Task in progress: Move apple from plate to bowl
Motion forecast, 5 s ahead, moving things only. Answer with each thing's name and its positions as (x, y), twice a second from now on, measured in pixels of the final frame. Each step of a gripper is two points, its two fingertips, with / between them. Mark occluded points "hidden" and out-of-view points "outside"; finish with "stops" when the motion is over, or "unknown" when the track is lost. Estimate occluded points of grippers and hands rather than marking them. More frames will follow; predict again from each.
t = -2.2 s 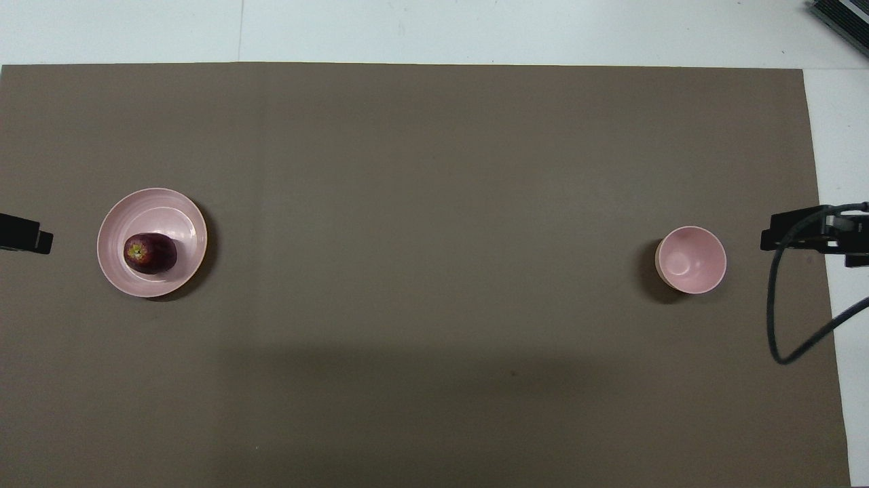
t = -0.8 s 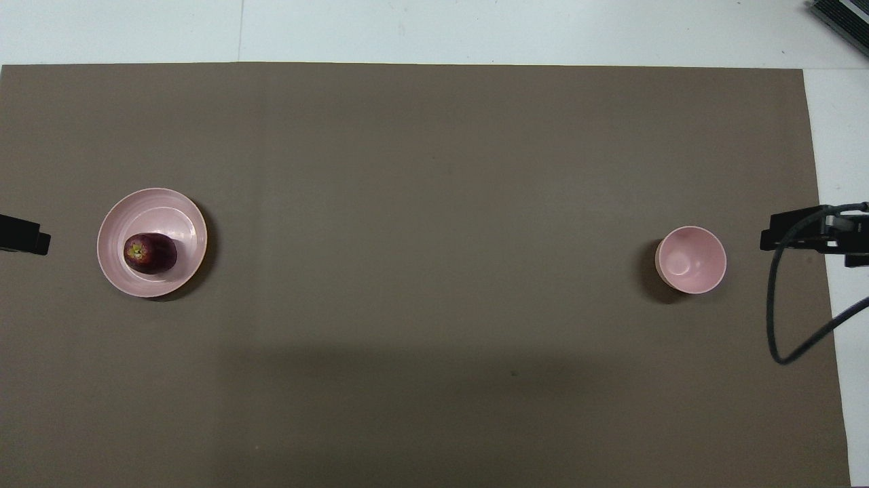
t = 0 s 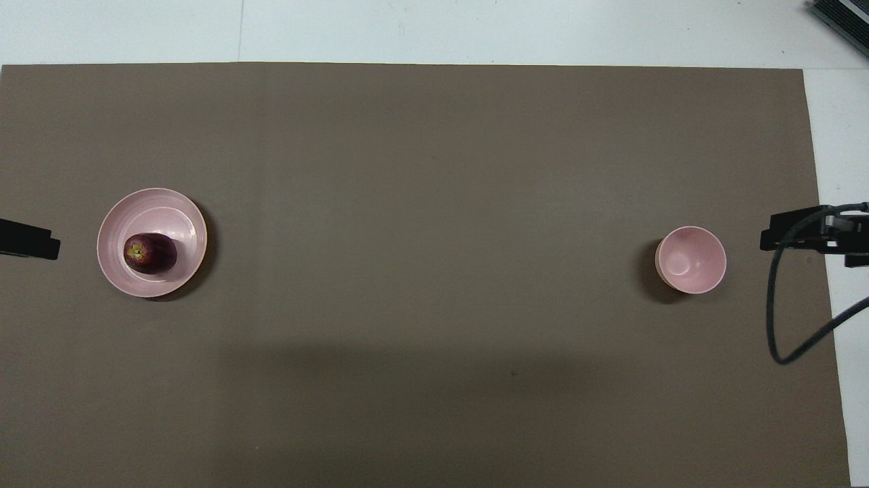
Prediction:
dark red apple: (149, 252) (149, 252) (149, 252) (149, 252) (149, 252) (149, 252) (149, 252) (149, 252) (157, 247) (204, 236) (294, 227)
robot's left gripper: (48, 249)/outside (56, 242)/outside (81, 238)/(6, 232) (110, 236)/(43, 232) (140, 240)/(81, 237) (166, 242)/(114, 240) (171, 252)/(121, 250) (168, 256)/(129, 256) (163, 249)/(127, 246) (221, 241)/(186, 236) (326, 236)/(294, 232)
robot's right gripper: (846, 257)/(767, 241) (846, 257)/(767, 241) (846, 257)/(767, 241) (846, 257)/(767, 241) (767, 224)/(699, 211) (644, 199)/(590, 186) (599, 196)/(552, 177) (587, 200)/(542, 179) (584, 202)/(538, 180) (556, 208)/(516, 176) (518, 222)/(495, 170)

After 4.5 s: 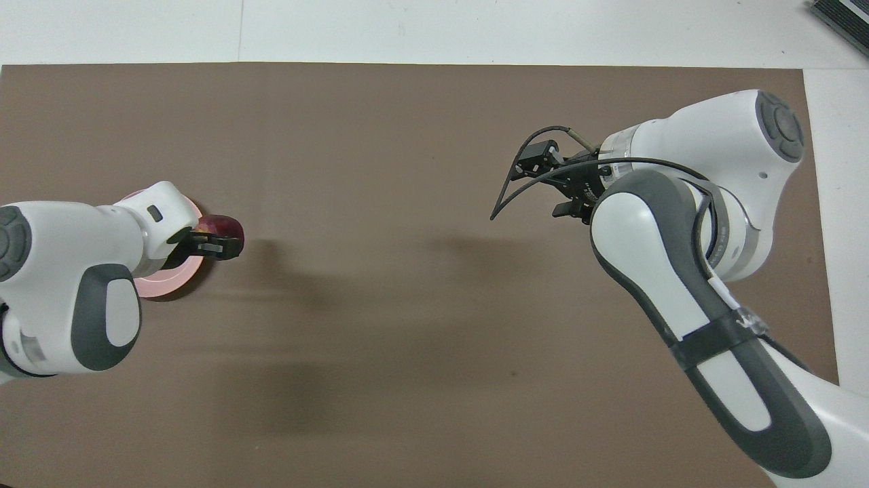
dark red apple: (217, 237) (301, 226) (378, 219) (421, 226) (437, 230) (441, 228) (446, 225) (486, 223) (563, 221) (652, 230) (699, 244)
robot's left gripper: (232, 242)/(198, 237) (334, 234)/(302, 230) (400, 221)/(370, 220) (445, 228)/(413, 230) (460, 232)/(429, 236) (460, 228)/(428, 233) (467, 229)/(422, 235) (454, 222)/(409, 229) (401, 216)/(357, 222) (334, 227)/(285, 219) (278, 216)/(227, 209)
robot's right gripper: (553, 209)/(515, 176) (514, 224)/(493, 171) (481, 240)/(470, 181) (465, 253)/(454, 194) (447, 258)/(437, 199) (444, 253)/(435, 206) (450, 247)/(441, 202) (475, 242)/(464, 199) (573, 231)/(552, 199) (689, 231)/(656, 217) (713, 238)/(678, 228)

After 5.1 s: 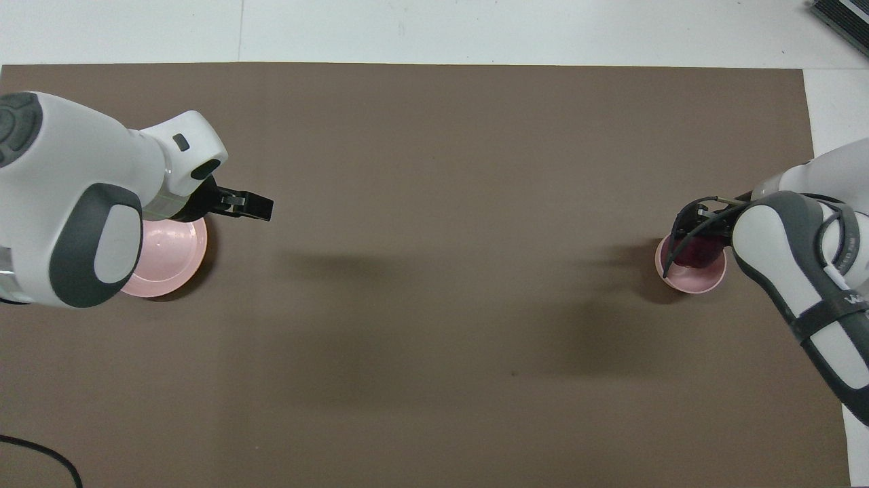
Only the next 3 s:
robot's left gripper: (265, 211)/(211, 205) (215, 196)/(151, 186) (108, 207)/(29, 202) (91, 232)/(7, 227) (86, 236)/(2, 231) stops
robot's right gripper: (710, 243)/(675, 233) (706, 248)/(672, 239) (717, 241)/(671, 229) (759, 216)/(700, 208) (820, 230)/(746, 220) outside/(802, 242) (864, 256)/(781, 246)

